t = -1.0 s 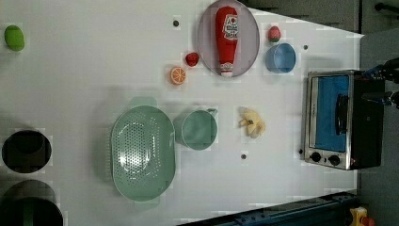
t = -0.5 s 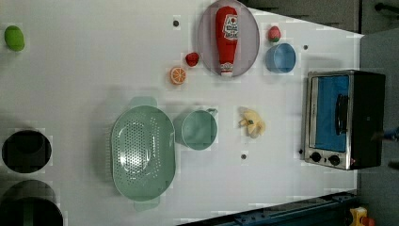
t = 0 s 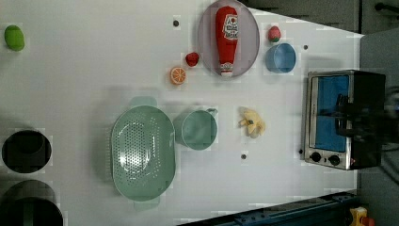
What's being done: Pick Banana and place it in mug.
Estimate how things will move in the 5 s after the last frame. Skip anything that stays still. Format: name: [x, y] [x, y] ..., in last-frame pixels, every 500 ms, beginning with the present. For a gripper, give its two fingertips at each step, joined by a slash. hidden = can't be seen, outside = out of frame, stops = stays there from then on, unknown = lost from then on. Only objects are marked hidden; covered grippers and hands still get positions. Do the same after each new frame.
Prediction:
yellow peeled toy banana: [252, 123] [252, 123] [252, 123] [252, 123] [256, 120] [287, 117] [272, 122] [251, 128] [230, 135] [220, 128] [209, 125]
black robot gripper: [319, 113]/[337, 131] [273, 119]/[293, 126] [259, 120]/[278, 124] [245, 127]/[257, 127] [250, 125]/[258, 126] [281, 123]/[287, 124] [265, 129]/[272, 130] [243, 136]/[250, 136] [221, 144]/[229, 143] [210, 135]/[218, 135] [203, 126]/[211, 128]

